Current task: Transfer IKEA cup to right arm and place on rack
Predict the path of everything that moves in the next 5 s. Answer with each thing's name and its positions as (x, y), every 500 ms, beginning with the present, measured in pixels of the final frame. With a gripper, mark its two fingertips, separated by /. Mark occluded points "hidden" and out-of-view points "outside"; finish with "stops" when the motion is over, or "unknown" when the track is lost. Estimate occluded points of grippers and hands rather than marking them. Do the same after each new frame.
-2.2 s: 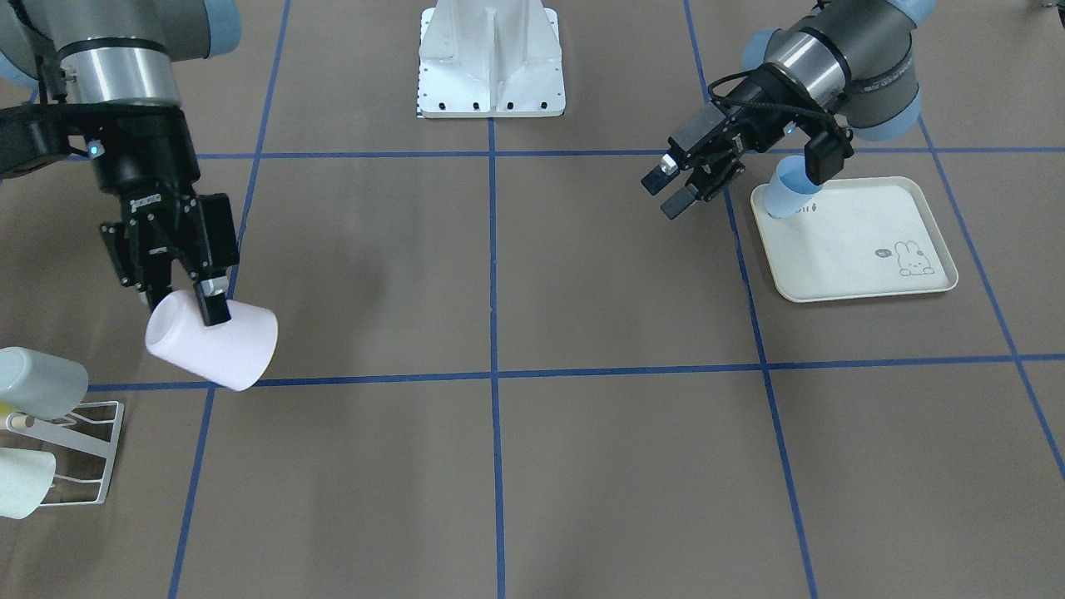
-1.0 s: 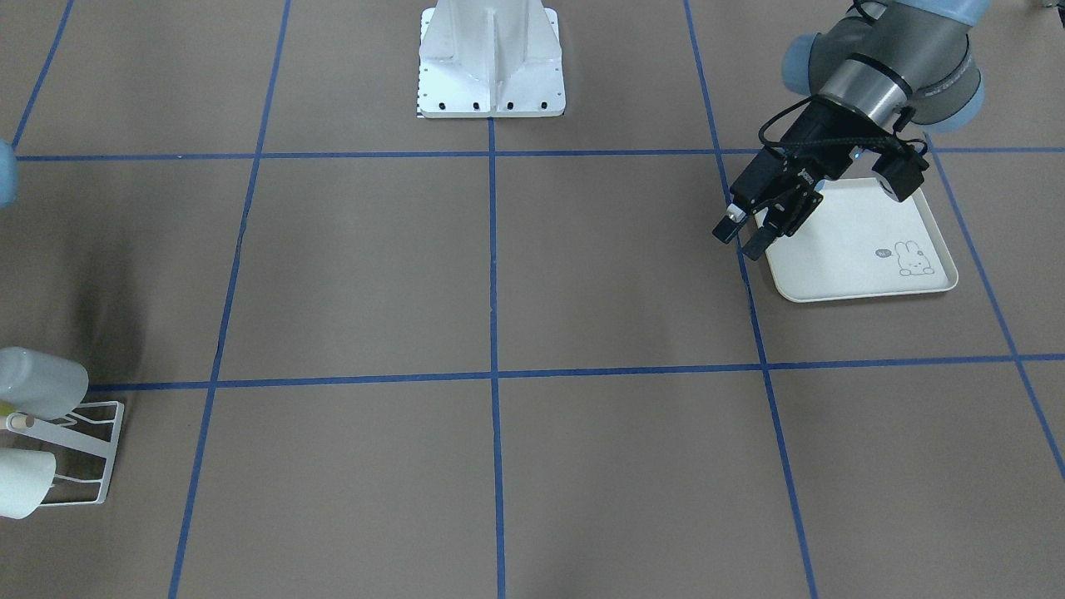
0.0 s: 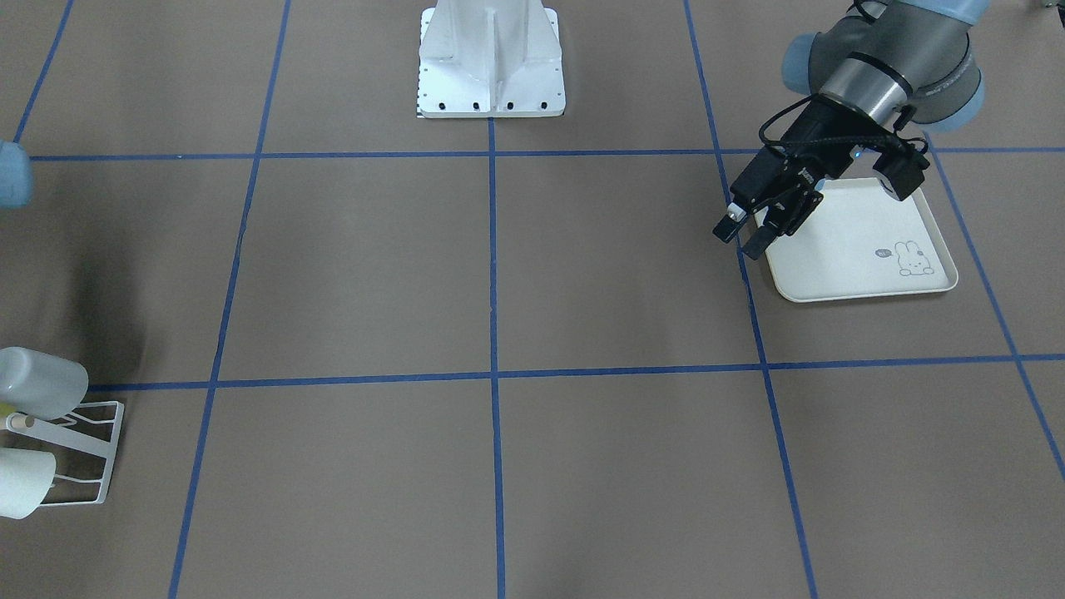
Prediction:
robot's left gripper: (747, 255)/(720, 238) (747, 255)/(720, 238) (745, 255)/(718, 238) (745, 256)/(718, 239) (745, 255)/(718, 238) (761, 259)/(733, 243) (858, 249)/(815, 240) (894, 209)/(850, 206) (856, 183)/(814, 179) (824, 178)/(796, 175) (812, 180)/(811, 180)
robot's right gripper: outside outside outside outside outside outside outside (8, 412)/outside (55, 338)/outside (63, 329)/(9, 331) (63, 327)/(9, 330)

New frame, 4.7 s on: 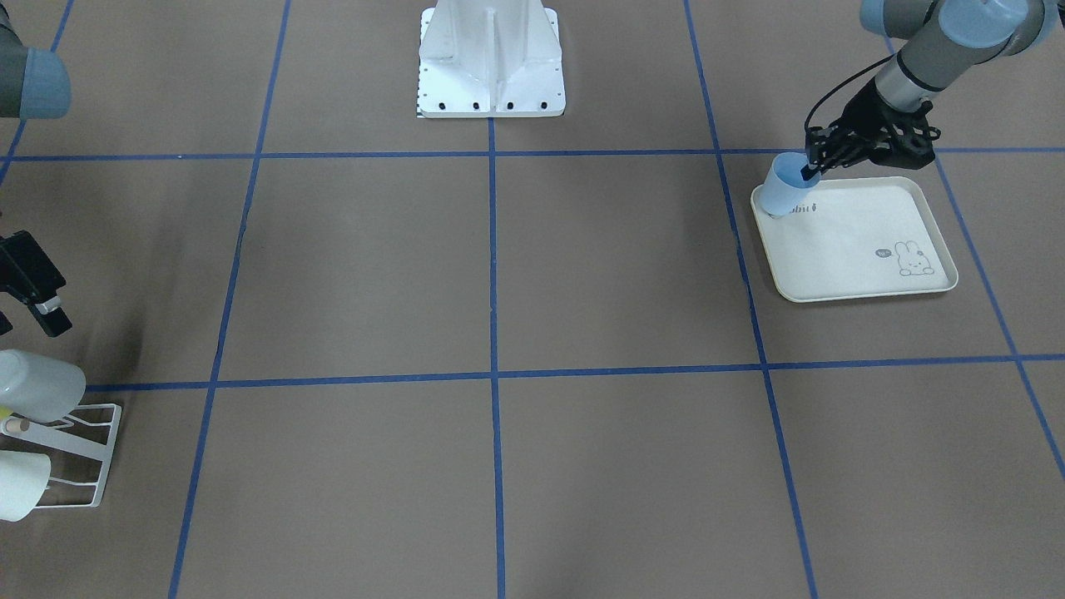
light blue cup: (787, 183) (774, 190) (722, 188) (645, 179) (568, 170) (536, 156) (515, 142) (494, 128) (485, 112) (475, 97) (469, 88)
robot's left gripper: (811, 179)/(801, 178) (815, 183)/(814, 183) (737, 193)/(736, 193) (622, 178)/(621, 177) (573, 165)/(572, 164) (521, 149)/(520, 148) (509, 136)/(509, 135) (508, 128)/(508, 127) (496, 112)/(496, 111) (489, 100)/(489, 99) (486, 96)/(486, 95)
robot's right gripper: (63, 328)/(9, 330) (67, 321)/(17, 324) (139, 276)/(110, 283) (269, 207)/(253, 220) (362, 149)/(353, 171) (415, 123)/(413, 148) (436, 113)/(435, 139) (439, 106)/(444, 129) stops

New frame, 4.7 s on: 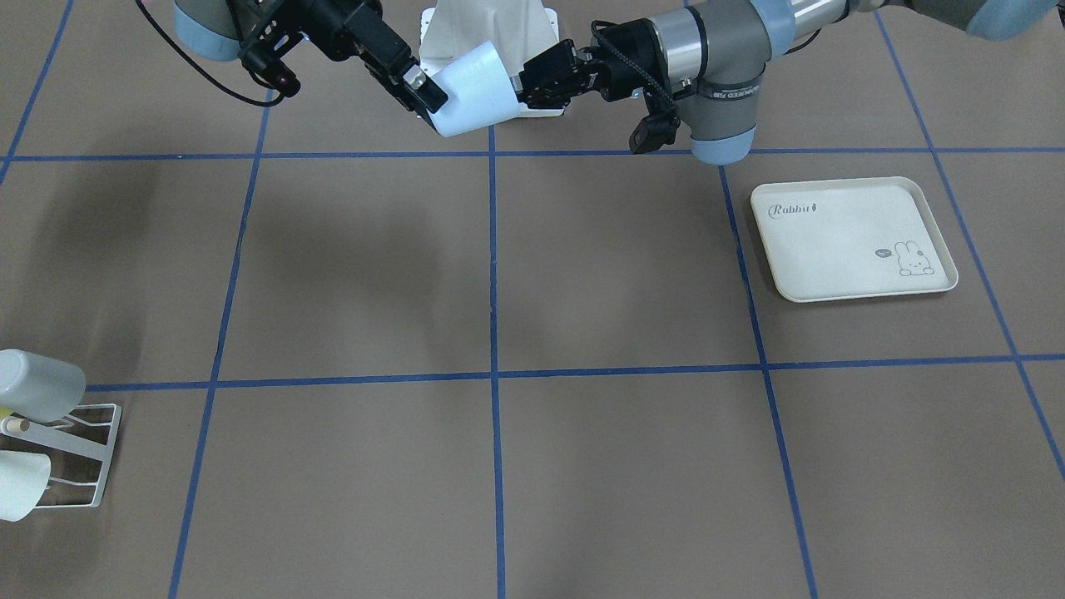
light blue cup: (471, 90) (468, 86) (465, 82) (444, 104) (348, 219) hidden hidden hidden hidden hidden hidden
robot's left gripper: (488, 98)/(488, 97) (483, 93)/(483, 92) (481, 93)/(480, 91) (493, 109)/(491, 82) (533, 151)/(530, 119) (558, 198)/(549, 168) (563, 210)/(553, 183) (565, 218)/(555, 194) stops
robot's right gripper: (441, 107)/(446, 129) (443, 108)/(448, 129) (450, 115)/(453, 129) (443, 119)/(446, 134) (350, 232)/(342, 245) (105, 356)/(71, 358) outside outside outside outside outside

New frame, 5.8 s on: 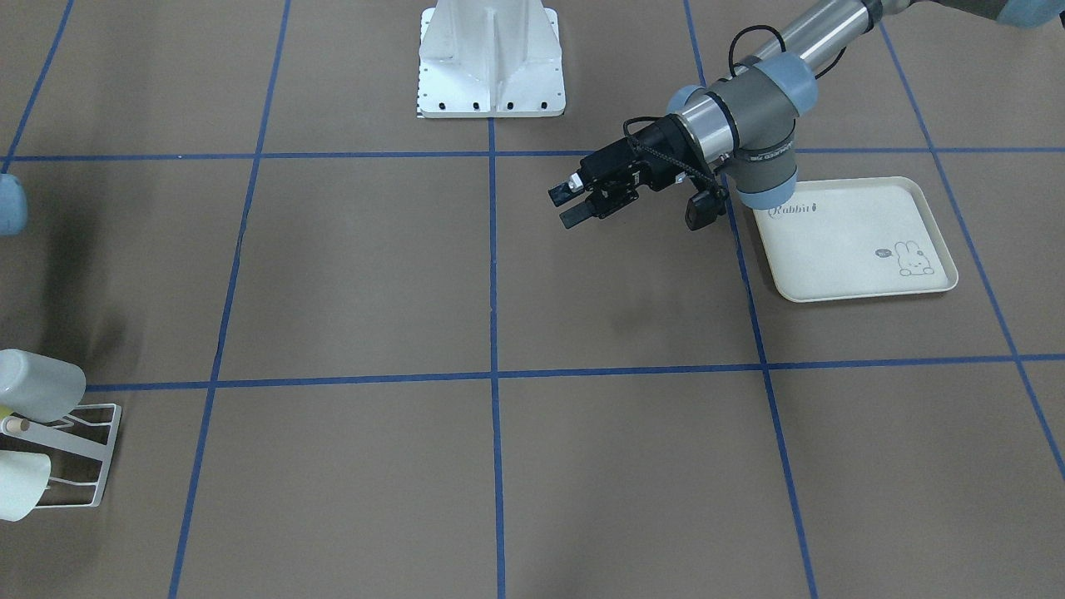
robot's left gripper: (562, 222)/(552, 199) (562, 222)/(552, 199) (569, 226)/(559, 202) (633, 266)/(615, 234) (788, 329)/(748, 302) (1025, 359)/(959, 341) outside outside outside outside outside/(1061, 201)

